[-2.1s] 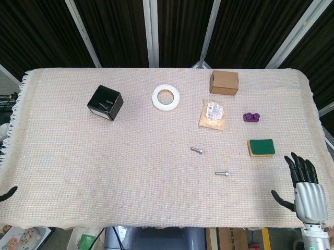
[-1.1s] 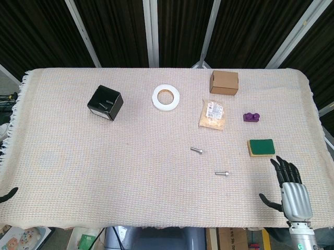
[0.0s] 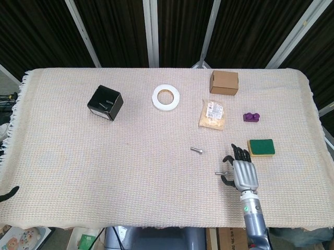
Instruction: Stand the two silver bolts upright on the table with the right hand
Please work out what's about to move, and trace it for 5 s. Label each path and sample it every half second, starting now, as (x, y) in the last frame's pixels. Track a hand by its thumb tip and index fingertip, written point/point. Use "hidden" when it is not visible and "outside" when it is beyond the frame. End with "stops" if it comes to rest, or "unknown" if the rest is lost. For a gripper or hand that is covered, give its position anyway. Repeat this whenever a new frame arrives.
right robot hand: (222, 176)/(223, 161) (221, 177)/(223, 165) (219, 178)/(221, 168) (219, 177)/(221, 170) (219, 175)/(220, 171) (217, 175)/(218, 171) (218, 173)/(220, 169) (221, 171)/(223, 167) (223, 170)/(225, 166) (223, 169)/(225, 166) (222, 169)/(224, 162)

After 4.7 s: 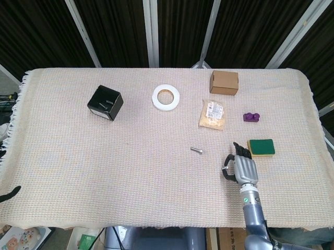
right robot hand: (223, 169)/(225, 166) (222, 168)/(223, 159) (216, 166)/(217, 153) (197, 161)/(198, 148) (190, 156)/(192, 143) (190, 154)/(192, 144) (191, 154)/(194, 146) (192, 154)/(194, 148) stops

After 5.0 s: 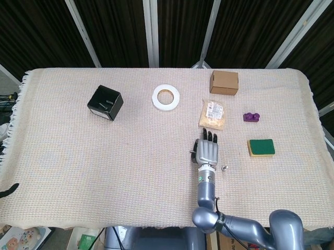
right robot hand: (193, 154)/(195, 149) (192, 153)/(194, 148) (193, 152)/(195, 148) (194, 151)/(196, 147) (195, 150)/(196, 146) (195, 150)/(196, 146) (195, 150)/(196, 145) (190, 153)/(192, 138) (214, 157)/(217, 133) (248, 179)/(251, 149) (269, 195)/(272, 162)

